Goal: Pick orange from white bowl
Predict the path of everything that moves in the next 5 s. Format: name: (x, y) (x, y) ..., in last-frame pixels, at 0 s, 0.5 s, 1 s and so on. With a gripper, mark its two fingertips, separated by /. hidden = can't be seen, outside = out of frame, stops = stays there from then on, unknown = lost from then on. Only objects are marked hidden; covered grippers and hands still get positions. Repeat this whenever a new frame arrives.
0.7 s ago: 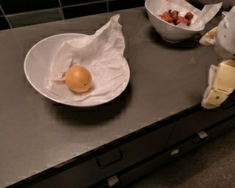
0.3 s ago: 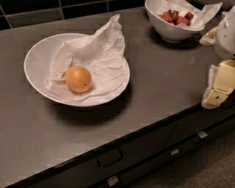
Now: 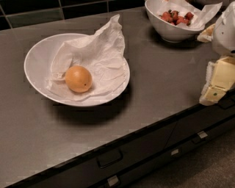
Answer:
robot gripper: (205, 102)/(200, 39) (179, 88)/(168, 28) (160, 80)/(146, 22) (145, 77)/(127, 22) (129, 78)/(105, 27) (116, 80)/(90, 33) (110, 81)/(82, 37) (102, 81)/(77, 44) (93, 81)/(73, 51) (89, 83)/(70, 55) (84, 84)/(69, 63)

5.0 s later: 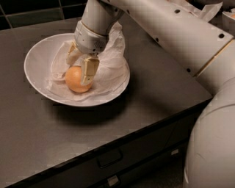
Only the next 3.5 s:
orange: (79, 79) (79, 79) (78, 79) (78, 80) (79, 80) (78, 78) (76, 74) (74, 69)
robot gripper: (84, 84)/(69, 63) (83, 87)/(67, 65) (82, 89)/(67, 68) (83, 91)/(67, 70) (84, 93)/(68, 72) (85, 93)/(68, 71) (84, 88)/(66, 66) (82, 84)/(64, 60)

